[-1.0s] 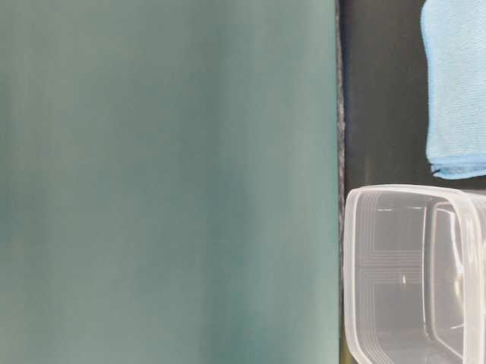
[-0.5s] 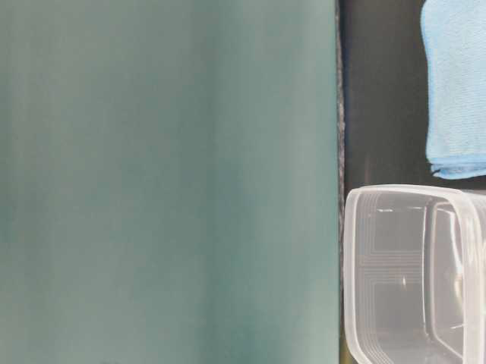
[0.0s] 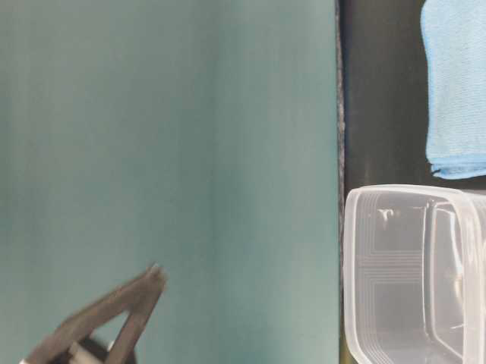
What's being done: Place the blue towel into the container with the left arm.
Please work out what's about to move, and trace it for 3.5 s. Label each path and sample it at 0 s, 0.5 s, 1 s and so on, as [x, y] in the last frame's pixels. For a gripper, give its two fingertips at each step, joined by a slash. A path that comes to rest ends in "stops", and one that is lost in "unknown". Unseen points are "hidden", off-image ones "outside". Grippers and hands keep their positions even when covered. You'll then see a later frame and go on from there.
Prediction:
folded blue towel: [465, 85] [465, 85] [465, 85] [465, 85] [468, 83] [415, 148] [362, 214] [308, 279]
black robot gripper: [163, 275]/[155, 268] [311, 168]/[305, 159] [456, 64]/[452, 53] [484, 72]/[484, 58] [484, 70]/[484, 63] [416, 148]/[414, 141] [347, 226]/[344, 219] [278, 305]/[274, 297]

